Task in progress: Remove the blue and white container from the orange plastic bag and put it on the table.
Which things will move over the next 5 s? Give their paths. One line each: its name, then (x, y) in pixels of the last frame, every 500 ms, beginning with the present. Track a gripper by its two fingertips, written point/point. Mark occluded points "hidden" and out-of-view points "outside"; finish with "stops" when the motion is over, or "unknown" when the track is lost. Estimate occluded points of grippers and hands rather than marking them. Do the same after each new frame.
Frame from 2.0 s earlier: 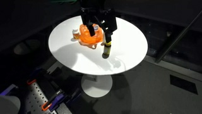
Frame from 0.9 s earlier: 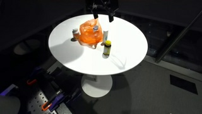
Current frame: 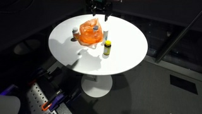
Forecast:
blue and white container: (96, 31) (96, 31) (96, 31) (96, 31) (96, 31) (96, 31) (96, 31) (96, 31) (95, 31) (95, 28) (95, 25)
gripper: (105, 22)/(94, 17) (104, 27)/(93, 23) (104, 27)/(93, 22) (103, 26)/(93, 22) (103, 27)/(93, 25) (102, 28)/(92, 27) (100, 28)/(90, 27) (98, 29)/(88, 27) (97, 30)/(88, 28) (96, 30)/(90, 29) (96, 28)/(91, 27)

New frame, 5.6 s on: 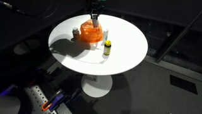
blue and white container: (95, 21) (90, 18) (82, 19) (77, 24) (77, 30) (78, 36) (80, 38) stops
gripper: (97, 20)/(92, 19) (92, 16)/(87, 15) (83, 17)/(77, 16) (79, 25)/(73, 23) (79, 32)/(74, 30) (79, 35)/(74, 33) (82, 38)/(77, 36) (86, 38)/(77, 35) (88, 35)/(77, 31) (92, 27)/(81, 24) (89, 18)/(78, 16)

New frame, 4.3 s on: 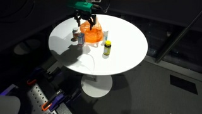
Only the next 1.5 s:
gripper: (90, 30)/(80, 27) (92, 22)/(81, 19) (86, 13)/(74, 10) (83, 6)/(70, 3)

